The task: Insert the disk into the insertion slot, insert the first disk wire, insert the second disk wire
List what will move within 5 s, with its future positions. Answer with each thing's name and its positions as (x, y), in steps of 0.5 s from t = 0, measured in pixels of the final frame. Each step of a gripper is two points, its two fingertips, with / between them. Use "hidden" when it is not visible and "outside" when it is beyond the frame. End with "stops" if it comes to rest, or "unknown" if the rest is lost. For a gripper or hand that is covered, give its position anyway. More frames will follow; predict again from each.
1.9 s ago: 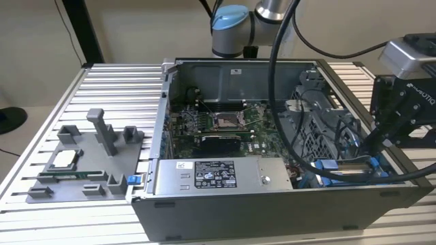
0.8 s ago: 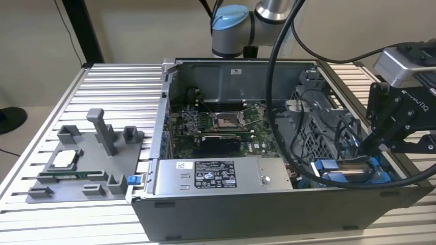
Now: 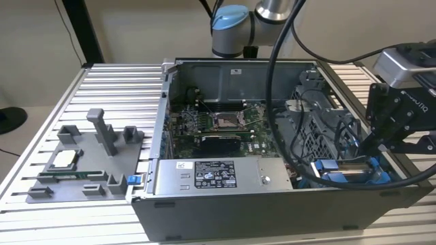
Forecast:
gripper: (368, 150)/(368, 150) (366, 152)/(366, 152) (365, 153)/(365, 153) (363, 152)/(363, 152) (362, 154)/(362, 154) (362, 155)/(362, 155) (361, 156)/(361, 156) (361, 157)/(361, 157) (362, 157)/(362, 157) stops

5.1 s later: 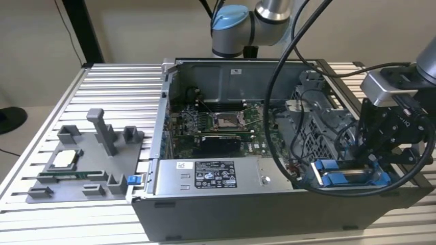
gripper: (359, 160)/(359, 160) (359, 160)/(359, 160) (351, 137)/(377, 178) (352, 135)/(379, 177) (354, 133)/(381, 174) (356, 130)/(384, 171) (359, 125)/(388, 167) (365, 117)/(396, 159) (366, 117)/(397, 159) (370, 118)/(401, 160) (371, 119)/(401, 161)

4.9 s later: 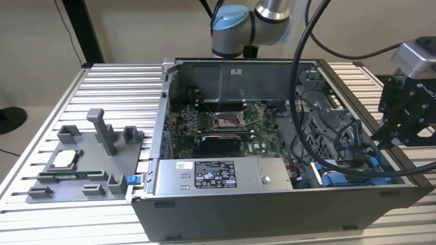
gripper: (371, 119)/(401, 160) (369, 119)/(399, 161) (369, 120)/(397, 161) (368, 120)/(397, 161) (377, 143)/(377, 143) (368, 120)/(397, 161) (367, 120)/(395, 161) (365, 121)/(392, 162) (364, 121)/(391, 162) (363, 121)/(389, 161) (361, 121)/(386, 161)

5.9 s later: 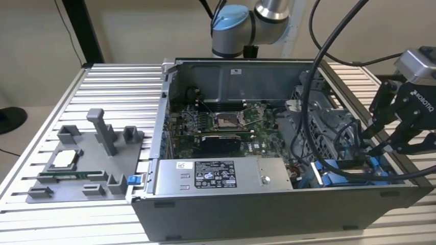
black disk cable: (347, 138) (347, 138) (347, 138) (347, 138) (348, 138) (348, 136) (348, 135) (349, 134) (349, 132) (347, 129) (342, 128)
gripper: (362, 122)/(387, 162) (362, 123)/(388, 163) (363, 123)/(389, 163) (363, 122)/(388, 163) (363, 122)/(388, 163) (369, 145)/(369, 145) (369, 145)/(369, 145) (369, 145)/(369, 145) (374, 137)/(374, 137) (370, 131)/(370, 131) (360, 132)/(360, 132)

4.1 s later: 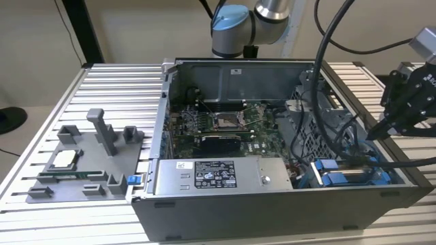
black disk cable: (349, 132) (346, 128) (341, 128) (339, 130) (338, 132) (338, 134) (338, 135) (338, 137) (339, 138) stops
gripper: (375, 135)/(375, 135) (368, 131)/(368, 131) (358, 132)/(358, 132) (353, 135)/(353, 135) (354, 138)/(354, 138) (354, 139)/(354, 139) (353, 141)/(353, 141) (352, 144)/(352, 144) (353, 145)/(353, 145) (355, 148)/(355, 148) (356, 150)/(356, 150)

